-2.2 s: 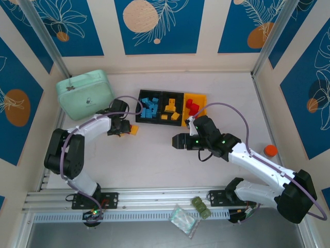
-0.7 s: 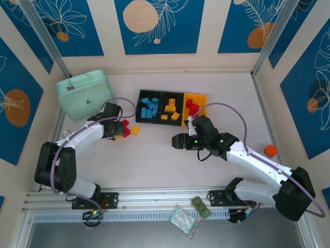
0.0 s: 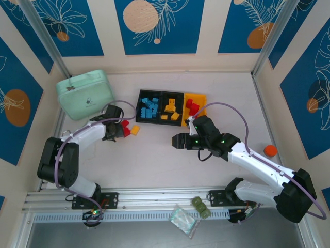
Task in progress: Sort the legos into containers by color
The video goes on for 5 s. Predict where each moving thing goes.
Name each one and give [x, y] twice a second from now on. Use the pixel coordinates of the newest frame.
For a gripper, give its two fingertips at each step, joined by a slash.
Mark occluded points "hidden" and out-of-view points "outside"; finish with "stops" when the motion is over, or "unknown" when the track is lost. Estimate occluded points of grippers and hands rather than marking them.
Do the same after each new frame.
robot's left gripper: [108, 135]/[118, 133] [106, 136]/[117, 134] [108, 138]/[118, 136] [111, 135]/[117, 134] [126, 126]/[132, 125] [157, 117]/[162, 117] [163, 114]/[170, 115] [161, 112]/[170, 114] [143, 124]/[154, 126] [129, 127]/[142, 129] [130, 127]/[143, 130]
robot's right gripper: [173, 141]/[182, 141] [173, 141]/[182, 141] [173, 141]/[182, 141] [173, 142]/[182, 142] [174, 141]/[183, 141] [185, 139]/[194, 140] [188, 140]/[197, 141] [188, 141]/[197, 143] [178, 144]/[187, 144] [166, 148]/[177, 146] [167, 147]/[178, 145]

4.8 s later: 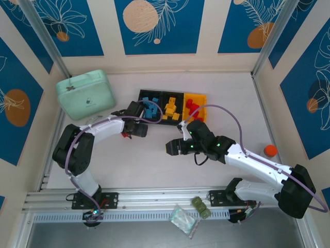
yellow lego brick: hidden [135, 131] hidden hidden hidden hidden hidden hidden [177, 109] stops
robot's left gripper: [129, 129]/[142, 131] [132, 127]/[142, 130] [134, 130]/[142, 131] [137, 132]/[141, 133] [143, 133]/[147, 134] [160, 118]/[164, 119] [172, 107]/[176, 108] [174, 105]/[181, 105] [164, 108]/[172, 109] [139, 124]/[149, 125] [113, 132]/[125, 131]
robot's right gripper: [167, 147]/[177, 145] [167, 147]/[178, 145] [168, 148]/[178, 146] [168, 147]/[179, 145] [175, 142]/[185, 141] [190, 141]/[201, 142] [192, 143]/[203, 145] [193, 143]/[204, 146] [191, 144]/[202, 146] [177, 145]/[188, 144] [166, 148]/[177, 146]

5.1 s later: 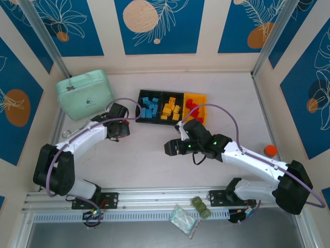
red lego brick: [121, 134] hidden hidden hidden hidden hidden [189, 118] stops
robot's left gripper: [110, 133]/[124, 131] [113, 135]/[124, 133] [116, 132]/[122, 131] [136, 128]/[143, 127] [168, 122]/[174, 123] [183, 116]/[189, 117] [188, 114]/[195, 116] [187, 115]/[196, 117] [164, 117]/[175, 119] [130, 125]/[143, 124] [116, 121]/[131, 119]
robot's right gripper: [166, 148]/[177, 146] [166, 148]/[177, 145] [167, 148]/[177, 145] [179, 139]/[190, 139] [200, 138]/[211, 142] [206, 140]/[217, 145] [206, 142]/[217, 147] [205, 142]/[216, 147] [189, 144]/[200, 145] [172, 142]/[184, 140] [170, 143]/[182, 140]

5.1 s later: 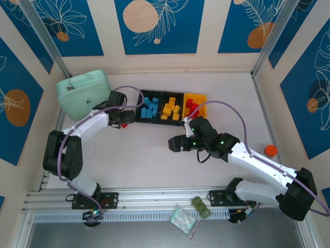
red lego brick: [125, 123] [125, 123] [124, 123] [127, 125] [132, 128] [137, 131] hidden hidden [189, 113] stops
robot's left gripper: [116, 120]/[131, 118] [118, 123]/[131, 123] [117, 123]/[129, 124] [117, 122]/[126, 122] [120, 126]/[124, 126] [130, 128]/[134, 128] [166, 120]/[169, 120] [185, 112]/[189, 113] [187, 108]/[193, 110] [184, 107]/[194, 110] [161, 112]/[178, 117]
robot's right gripper: [170, 143]/[182, 140] [173, 141]/[185, 139] [174, 142]/[186, 140] [174, 142]/[186, 140] [174, 142]/[186, 140] [176, 143]/[188, 141] [192, 137]/[205, 139] [202, 138]/[214, 142] [203, 140]/[215, 144] [203, 140]/[214, 145] [197, 138]/[213, 143]

